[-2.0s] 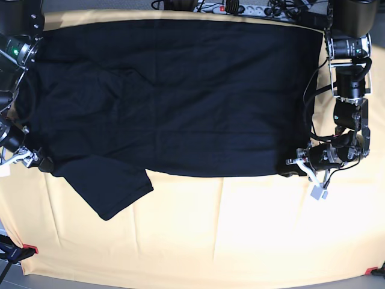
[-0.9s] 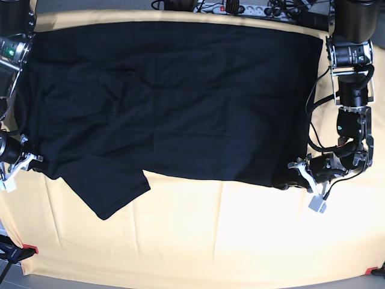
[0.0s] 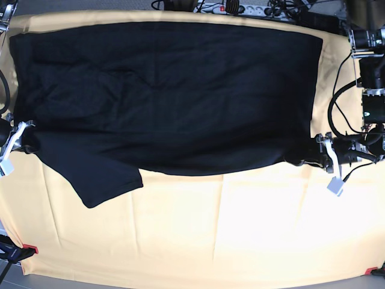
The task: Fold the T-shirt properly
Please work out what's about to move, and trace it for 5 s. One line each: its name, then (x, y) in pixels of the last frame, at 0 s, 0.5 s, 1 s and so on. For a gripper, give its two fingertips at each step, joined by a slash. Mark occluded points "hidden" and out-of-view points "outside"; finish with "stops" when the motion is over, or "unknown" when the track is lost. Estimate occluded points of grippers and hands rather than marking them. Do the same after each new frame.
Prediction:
black T-shirt: (162, 101) (164, 92) (165, 89) (164, 92) (165, 95) (166, 99) (168, 108) (167, 116) (165, 122) (168, 117) (166, 114)
robot's left gripper: (280, 161)/(280, 161) (301, 152)/(300, 152) (301, 151)/(301, 151) (301, 152)/(300, 151) (300, 152)/(300, 152) (294, 159)/(294, 158) (307, 183)/(306, 183) (298, 189)/(297, 189) (294, 191)/(293, 190) (303, 182)/(302, 181) (309, 172)/(309, 172)
robot's right gripper: (40, 153)/(39, 154) (37, 145)/(35, 145) (37, 133)/(35, 134) (24, 146)/(23, 147) (23, 148)/(21, 149) (23, 149)/(22, 149) (29, 174)/(27, 175) (28, 182)/(26, 183) (26, 182)/(24, 183) (30, 166)/(28, 166) (33, 162)/(32, 163)

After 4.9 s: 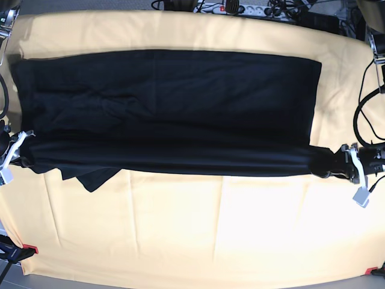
black T-shirt: (167, 114) (164, 110) (162, 106) (160, 101) (160, 101) (160, 101) (160, 101) (160, 101) (160, 102) (161, 101) (164, 98)
robot's left gripper: (309, 173)/(309, 173) (309, 172)/(308, 172) (304, 154)/(304, 154) (301, 143)/(291, 136) stops
robot's right gripper: (32, 164)/(30, 165) (31, 160)/(30, 160) (34, 141)/(32, 142) (36, 157)/(16, 165) (59, 168)/(35, 169) (69, 173)/(50, 166) (83, 179)/(66, 176) (85, 173)/(68, 171) (82, 179)/(81, 179) (83, 168)/(83, 168) (87, 131)/(86, 132)

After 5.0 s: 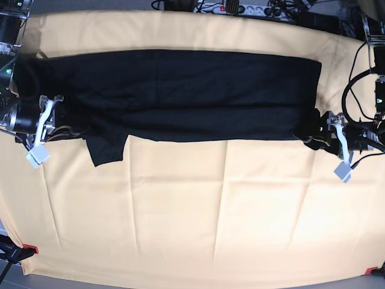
robot's left gripper: (300, 143)/(290, 135) (300, 143)/(290, 135) (302, 146)/(292, 138) (327, 162)/(316, 153) (342, 172)/(331, 164) (348, 172)/(337, 164) (348, 172)/(337, 164) (348, 172)/(337, 164) (341, 169)/(341, 169) (311, 169)/(311, 169) (327, 135)/(327, 135)
robot's right gripper: (87, 131)/(86, 132) (86, 99)/(85, 100) (79, 84)/(78, 86) (67, 73)/(66, 74) (85, 86)/(74, 102) (67, 130)/(67, 131) (88, 109)/(87, 109) (101, 93)/(101, 93) (70, 122)/(69, 123) (30, 123)/(29, 123) (31, 117)/(31, 117)

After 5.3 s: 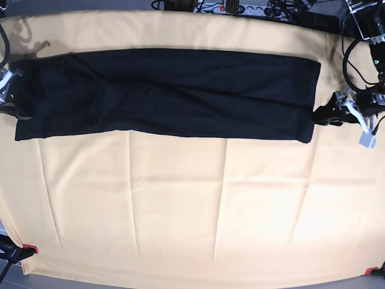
black T-shirt: (167, 94) (167, 94) (167, 94) (173, 96) (193, 104) (200, 107) (211, 108) (213, 108) (211, 107) (203, 107) (185, 105)
robot's left gripper: (324, 125)/(309, 124) (309, 121)/(295, 121) (277, 117)/(264, 115) (288, 117)/(287, 117) (314, 138)/(313, 137) (317, 139)/(316, 139) (336, 141)/(335, 141) (340, 142)/(339, 141) (332, 137)/(331, 137) (319, 142)/(319, 141) (263, 128)/(262, 127)
robot's right gripper: (31, 117)/(31, 117) (31, 117)/(31, 117) (31, 117)/(31, 117) (31, 117)/(31, 117) (70, 107)/(70, 108) (96, 101)/(95, 102) (103, 102)/(96, 106) (109, 106)/(101, 112) (107, 105)/(107, 106) stops

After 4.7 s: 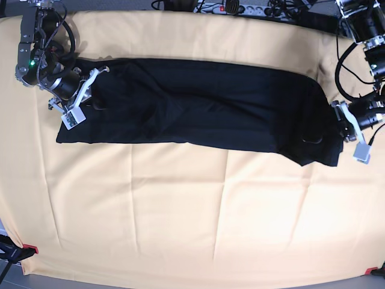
black T-shirt: (199, 107) (175, 104) (166, 104) (163, 102) stops
robot's left gripper: (304, 142)/(303, 142) (242, 127)/(242, 127) (214, 132)/(214, 131) (199, 142)/(193, 133) (243, 162)/(243, 162) (256, 140)/(256, 140) (180, 90)/(180, 89) (237, 139)/(237, 138) (207, 98)/(207, 98) (196, 84)/(196, 83) (239, 117)/(239, 116)
robot's right gripper: (106, 104)/(105, 105) (106, 104)/(105, 105) (107, 104)/(106, 104) (106, 103)/(106, 104) (107, 103)/(106, 104) (106, 104)/(105, 104) (106, 104)/(105, 104) (106, 105)/(105, 105) (107, 106)/(106, 107) (104, 121)/(104, 122) (106, 131)/(105, 132)

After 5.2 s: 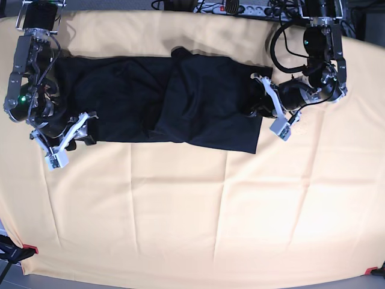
black T-shirt: (162, 101) (162, 101) (162, 101) (164, 101) (165, 101) (155, 101) (127, 102) (110, 103) (135, 104) (152, 106) (161, 102)
robot's left gripper: (239, 113)/(239, 113) (248, 113)/(247, 113) (247, 112)/(247, 112) (247, 112)/(247, 112) (247, 112)/(247, 112) (243, 120)/(243, 120) (274, 140)/(274, 140) (274, 140)/(274, 140) (274, 140)/(274, 140) (270, 140)/(270, 140) (270, 140)/(269, 139)
robot's right gripper: (101, 142)/(83, 148) (48, 126)/(30, 123) (64, 113)/(54, 108) (89, 101)/(81, 101) (94, 100)/(91, 100) (96, 108)/(95, 109) (63, 116)/(60, 117) (42, 130)/(39, 132) (105, 125)/(102, 128) (153, 119)/(150, 122) (219, 105)/(198, 147)

